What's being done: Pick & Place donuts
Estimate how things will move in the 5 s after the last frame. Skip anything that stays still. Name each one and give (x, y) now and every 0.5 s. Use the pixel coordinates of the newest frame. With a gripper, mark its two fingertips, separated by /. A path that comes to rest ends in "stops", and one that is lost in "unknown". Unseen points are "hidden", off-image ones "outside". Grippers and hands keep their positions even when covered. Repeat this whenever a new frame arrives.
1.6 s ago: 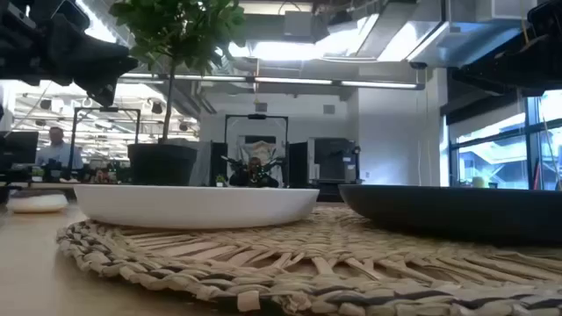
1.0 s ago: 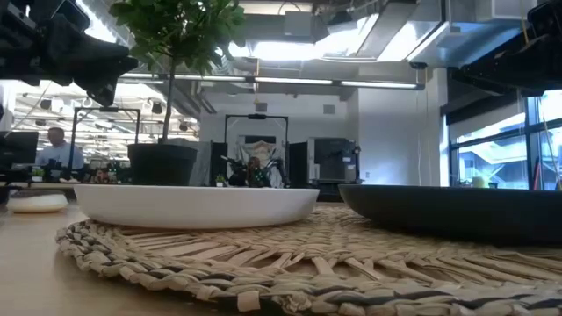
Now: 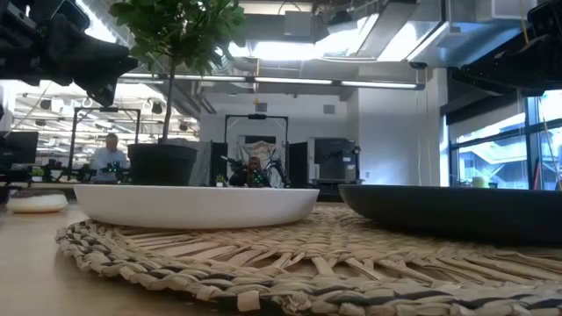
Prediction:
robot's left gripper: (137, 65)/(129, 57) (137, 65)/(129, 57) (137, 65)/(129, 57) (137, 65)/(129, 57) (137, 65)/(129, 57) (137, 65)/(129, 57) (137, 65)/(129, 57) (137, 64)/(130, 55) (146, 71)/(142, 63) (148, 72)/(145, 65) (149, 73)/(146, 66)
robot's right gripper: (462, 72)/(450, 77) (462, 72)/(450, 77) (462, 72)/(450, 77) (462, 72)/(450, 77) (462, 72)/(450, 77) (462, 68)/(450, 74) (475, 53)/(455, 67) (459, 69)/(449, 84) (443, 59)/(444, 75) (464, 148)/(476, 154) (475, 186)/(491, 186)

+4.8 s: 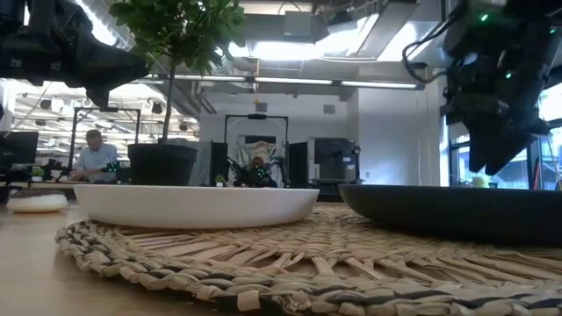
pink frosted donut: hidden hidden (487, 187) (474, 183) (450, 176) (444, 184) (439, 191) stops
robot's right gripper: (469, 173)/(485, 176) (476, 201)/(491, 199) (483, 205)/(486, 204) (435, 144)/(437, 145) (439, 181)/(439, 182) (440, 192)/(440, 193) (428, 191)/(428, 192) (423, 172)/(425, 178) (560, 90)/(534, 113) outside outside

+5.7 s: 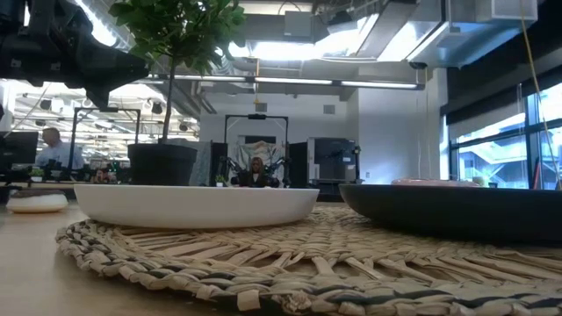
pale yellow frosted donut: hidden hidden hidden hidden hidden (540, 105) (510, 175) (510, 181) (508, 193) (509, 198) (509, 198)
robot's right gripper: outside outside outside outside outside (497, 108)/(497, 108) (478, 159)/(478, 159) (472, 158)/(472, 159) (478, 176)/(478, 176) (485, 179)/(474, 180) (455, 125)/(442, 120)

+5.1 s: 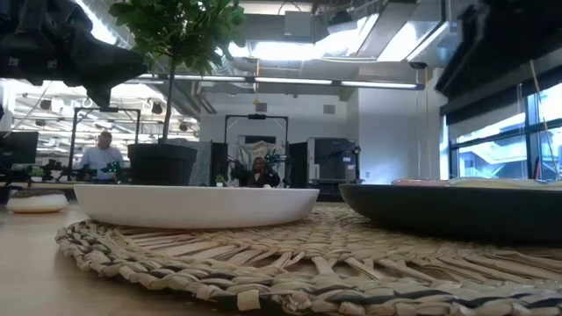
chocolate frosted donut: (37, 201) (37, 201) (37, 201) (37, 201) (37, 201) (37, 201) (38, 198) (39, 194) (99, 153) (179, 146) (207, 167)
robot's left gripper: (147, 70)/(144, 63) (146, 68)/(139, 56) (145, 70)/(131, 47) (145, 86)/(134, 70) (120, 134)/(111, 121) (60, 180)/(47, 176) (55, 197)/(43, 199) (48, 201)/(40, 201) (112, 144)/(111, 144) (186, 153)/(186, 153) (212, 184)/(211, 185)
robot's right gripper: (445, 96)/(439, 91) (436, 63)/(425, 74) (392, 44)/(389, 52) (393, 59)/(390, 67) (396, 67)/(393, 74) (400, 75)/(396, 82) (400, 76)/(396, 82) (400, 76)/(397, 83) (401, 78)/(397, 84) stops

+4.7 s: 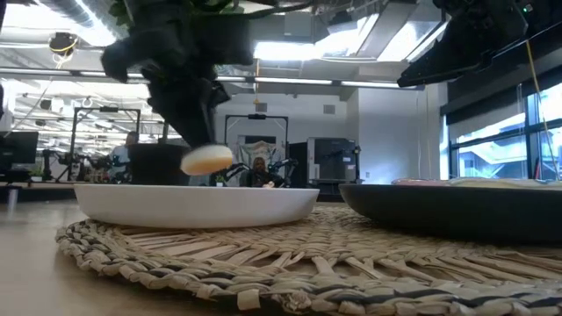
chocolate frosted donut: (206, 159) (207, 172) (207, 183) (203, 185) hidden hidden hidden hidden hidden hidden hidden
robot's left gripper: (212, 161)/(211, 161) (212, 186)/(211, 186) (213, 184)/(211, 185) (211, 185)/(205, 188) (213, 182)/(204, 186) (151, 142)/(145, 137) outside outside outside outside outside

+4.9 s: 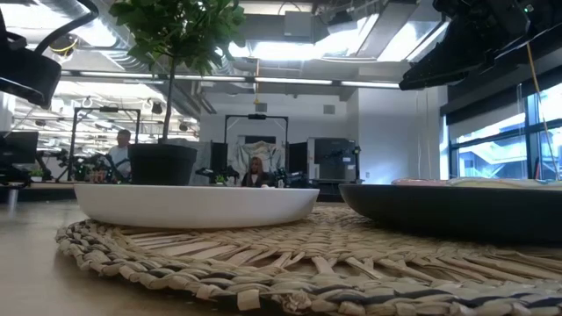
chocolate donut with sprinkles: hidden (43, 126) (112, 159) (155, 183) (158, 185) (161, 184) hidden hidden hidden hidden hidden
robot's left gripper: outside (58, 127)/(58, 127) (144, 151)/(144, 151) (158, 188)/(158, 188) (162, 189)/(162, 188) (162, 189)/(162, 187) (162, 190)/(161, 186) (156, 137)/(153, 123) (116, 61)/(89, 33) outside outside

